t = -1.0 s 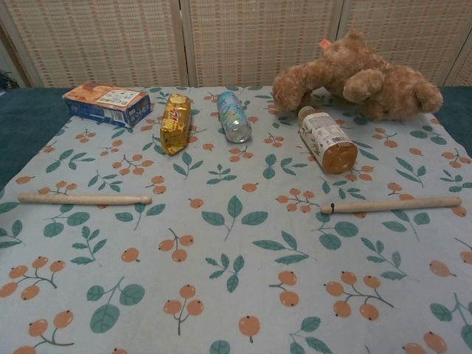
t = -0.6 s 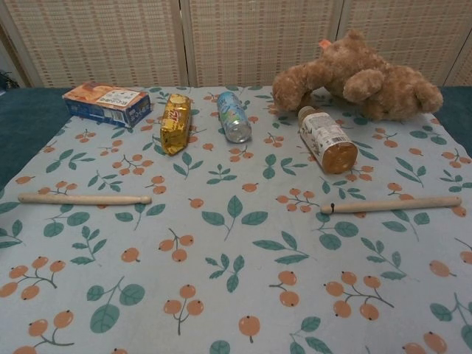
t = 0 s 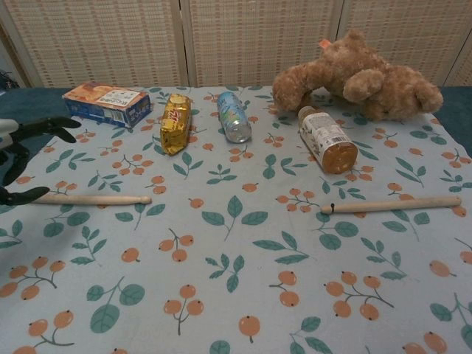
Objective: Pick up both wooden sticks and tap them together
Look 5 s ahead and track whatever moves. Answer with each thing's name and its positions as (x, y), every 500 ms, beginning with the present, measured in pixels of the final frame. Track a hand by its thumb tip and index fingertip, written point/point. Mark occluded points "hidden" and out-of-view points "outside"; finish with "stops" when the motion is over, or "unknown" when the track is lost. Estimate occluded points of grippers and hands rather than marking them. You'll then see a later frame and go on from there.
plain wooden drumstick: (85, 199) (85, 199) (85, 199) (67, 218) (63, 214) (51, 163) (34, 108) (24, 99) (15, 96) (10, 100) (7, 102)
wooden drumstick with black band: (391, 205) (391, 205) (391, 205) (391, 205) (391, 205) (391, 205) (391, 205) (390, 205) (390, 202) (394, 194) (405, 166)
left robot hand: (49, 190)/(80, 125) (111, 201)/(139, 146) (107, 213)/(131, 170) (99, 214)/(105, 195) (97, 206)/(100, 190) (86, 155)/(88, 137) (67, 98)/(68, 79) (59, 87)/(58, 68) (50, 84)/(48, 64) (44, 88)/(43, 69) (41, 90)/(39, 71)
right robot hand: outside outside outside outside outside outside outside (441, 205)/(427, 187) (417, 209)/(410, 196) (419, 200)/(417, 189) (430, 174)/(431, 162)

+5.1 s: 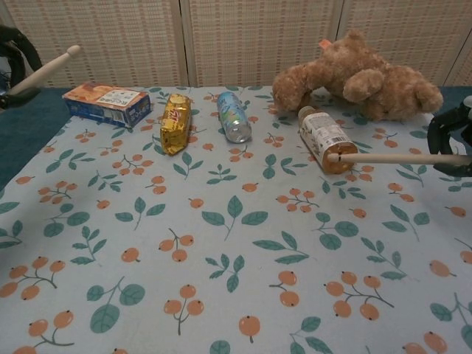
plain wooden drumstick: (7, 103) (49, 57) (74, 4) (72, 6) (88, 20) (97, 34) (107, 52) (65, 88) (56, 176) (63, 206) (69, 223)
wooden drumstick with black band: (409, 159) (373, 39) (339, 0) (313, 0) (305, 0) (288, 0) (289, 0) (363, 50) (397, 131) (411, 180) (403, 196)
left robot hand: (41, 90)/(39, 71) (80, 45)/(77, 26) outside outside outside (130, 0)/(128, 0) (150, 7)/(146, 0) (97, 77)/(98, 58) (87, 168)/(95, 146) (92, 187)/(110, 145) (94, 193)/(122, 132)
right robot hand: (434, 166)/(434, 153) (412, 60)/(416, 42) (356, 3)/(361, 0) (333, 0)/(338, 0) (326, 0)/(331, 0) (308, 1)/(313, 0) (303, 10)/(309, 0) (381, 61)/(386, 45) (411, 138)/(412, 126) (428, 172)/(419, 145) (439, 165)/(417, 115)

